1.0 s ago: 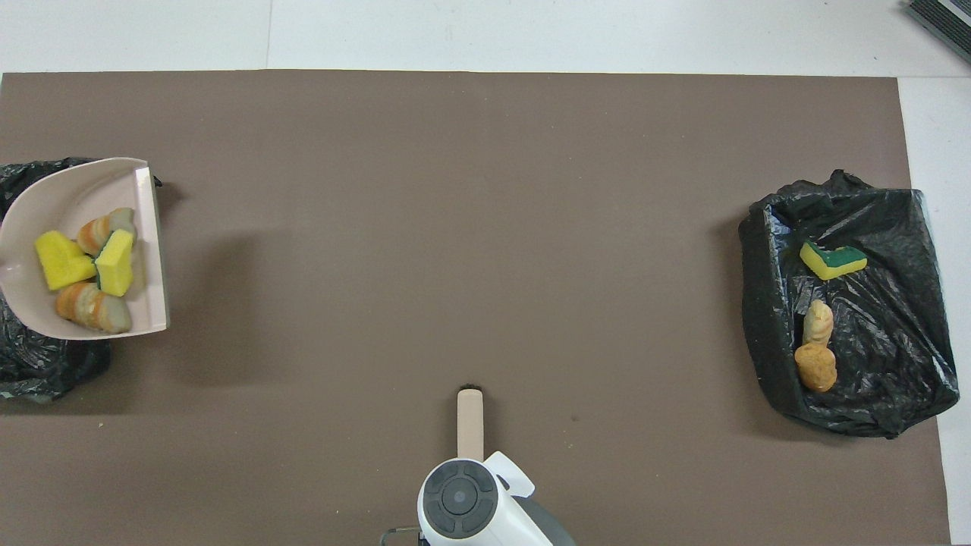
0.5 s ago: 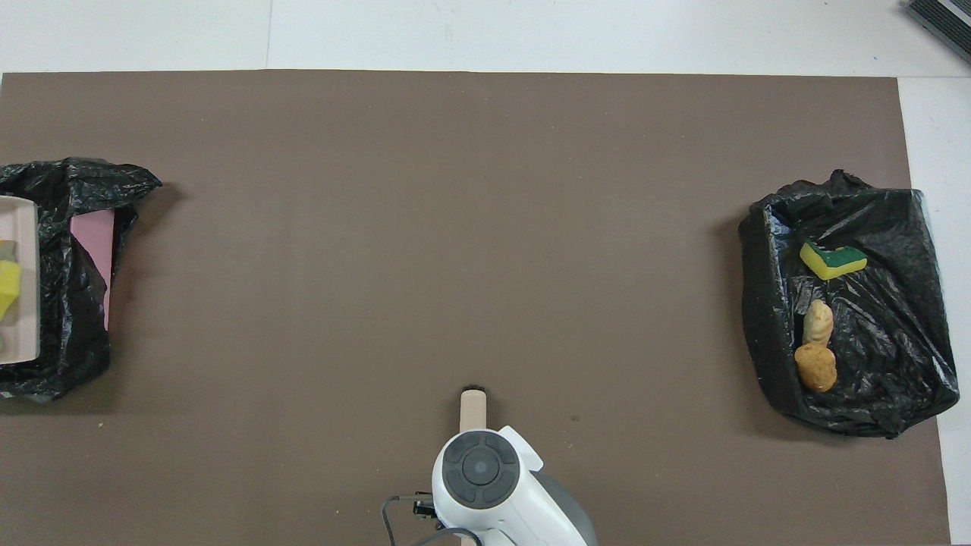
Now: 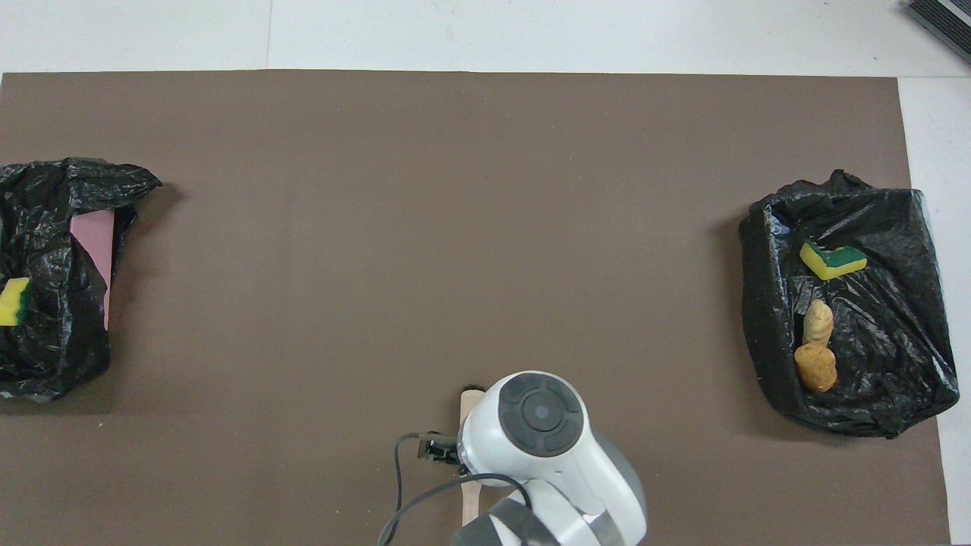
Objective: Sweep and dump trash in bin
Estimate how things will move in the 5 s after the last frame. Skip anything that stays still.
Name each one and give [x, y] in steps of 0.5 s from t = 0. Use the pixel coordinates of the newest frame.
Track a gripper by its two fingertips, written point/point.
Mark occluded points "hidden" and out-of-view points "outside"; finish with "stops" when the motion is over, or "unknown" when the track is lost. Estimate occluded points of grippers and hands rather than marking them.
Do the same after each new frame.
beige dustpan: hidden hidden hidden [8, 273] [89, 256] [206, 238] [333, 237] [436, 241] [457, 255] stops
yellow-green sponge: [12, 302] [30, 309] [37, 311] hidden [38, 311] [38, 311] hidden [38, 311] stops
robot's left gripper: outside outside outside outside outside [138, 314]/[117, 302] [309, 323]/[286, 318] [432, 311]/[413, 308] [465, 314]/[439, 314] [453, 279]/[394, 284] [357, 213]/[295, 225]
robot's right gripper: [534, 426]/[471, 408] [702, 332]/[628, 309] [840, 290]/[747, 276] [889, 268]/[793, 255] [911, 267]/[815, 250] [940, 264]/[843, 251] [933, 267]/[837, 258] [924, 270]/[829, 265] [931, 270]/[837, 264] stops

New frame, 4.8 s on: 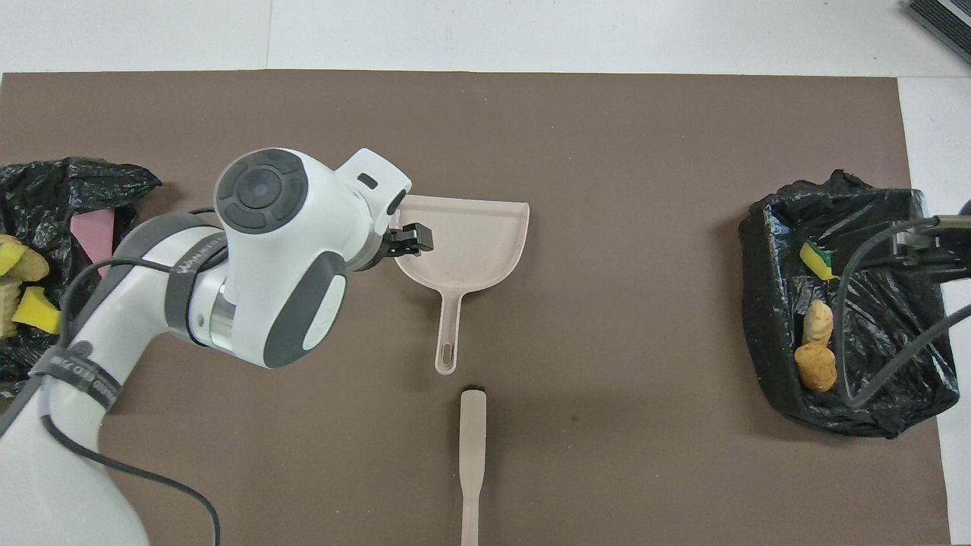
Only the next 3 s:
robot's left gripper: [408, 241]/[348, 252] [301, 201]/[235, 211] [197, 197]/[128, 204] [132, 199]/[59, 205] [106, 215]/[28, 219] [82, 249]/outside [75, 265]/outside

